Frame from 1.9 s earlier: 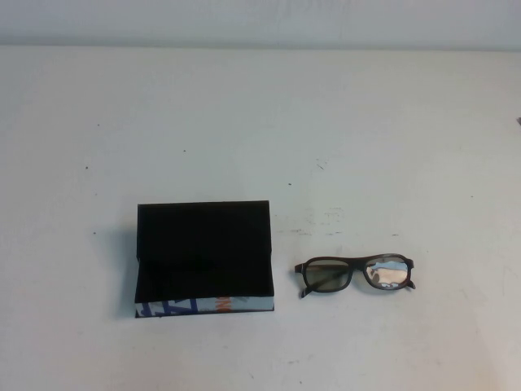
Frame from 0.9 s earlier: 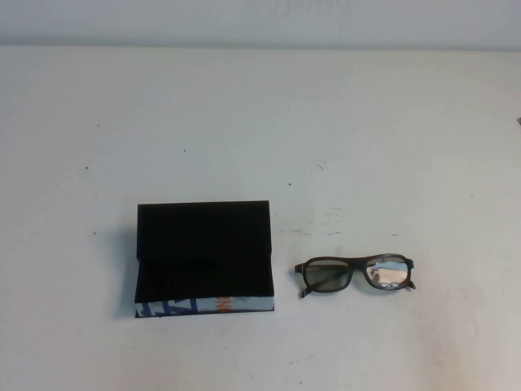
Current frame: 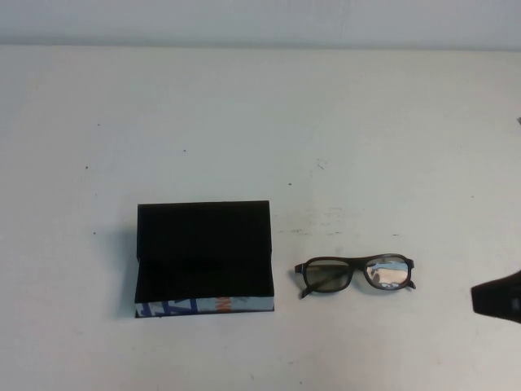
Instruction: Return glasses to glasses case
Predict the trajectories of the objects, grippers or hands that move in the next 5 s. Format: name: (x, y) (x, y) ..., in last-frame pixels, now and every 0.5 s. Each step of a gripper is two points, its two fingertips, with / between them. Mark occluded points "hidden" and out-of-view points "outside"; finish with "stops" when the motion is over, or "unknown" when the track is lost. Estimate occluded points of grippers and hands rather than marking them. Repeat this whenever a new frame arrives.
black-framed glasses: (355, 275) (355, 275) (355, 275) (355, 275) (356, 278) (357, 279) (357, 279) (357, 281) (359, 274) (325, 272) (239, 281)
robot's right gripper: (486, 299)/(486, 299) (393, 301)/(393, 299) (374, 292)/(370, 264) (358, 285)/(354, 259) (359, 288)/(354, 264) (364, 278)/(359, 253) (362, 285)/(357, 261) (360, 287)/(356, 267) (363, 285)/(362, 281) (306, 259)/(305, 254) (200, 272)/(199, 267)

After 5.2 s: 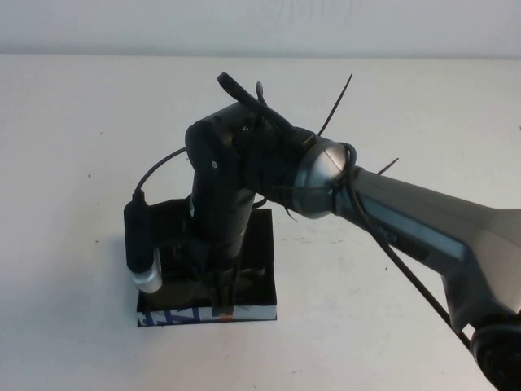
robot's left gripper: outside outside outside outside outside outside outside (47, 338)/(47, 338) (172, 369)/(172, 369) (200, 337)/(200, 337) (206, 321)/(206, 321)
robot's right gripper: (202, 279)/(201, 274) (206, 281)/(206, 276) (210, 283)/(209, 279) (209, 289)/(207, 267) (199, 221)/(201, 214) (200, 215)/(200, 215) (205, 212)/(205, 212) (232, 193)/(232, 193) (234, 194)/(234, 194) (230, 176)/(230, 176) (217, 177)/(217, 177)

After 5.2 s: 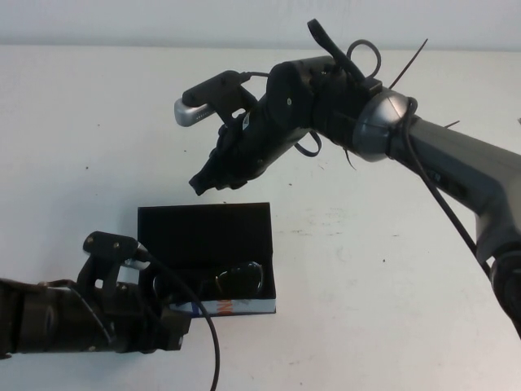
black glasses case with patterned side: (205, 261) (205, 266) (206, 270) (205, 275) (203, 282) stops
robot's left gripper: (205, 322)/(205, 322) (203, 321)/(203, 321) (204, 312)/(204, 312) (204, 312)/(204, 312) (200, 321)/(200, 321) (192, 279)/(192, 279) (1, 224)/(1, 224) outside outside outside outside
robot's right gripper: (218, 180)/(219, 180) (216, 197)/(216, 197) (221, 213)/(221, 213) (212, 238)/(212, 238) (216, 289)/(216, 289) (215, 250)/(215, 250) (279, 197)/(279, 197) (425, 320)/(425, 319) (446, 371)/(446, 371) (518, 299)/(518, 299) outside

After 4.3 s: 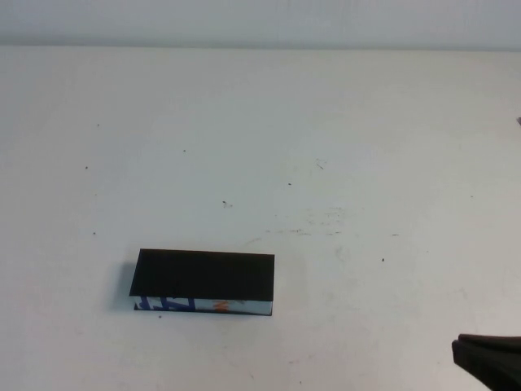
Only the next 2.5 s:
robot's right gripper: (458, 353)/(458, 353) outside outside stops

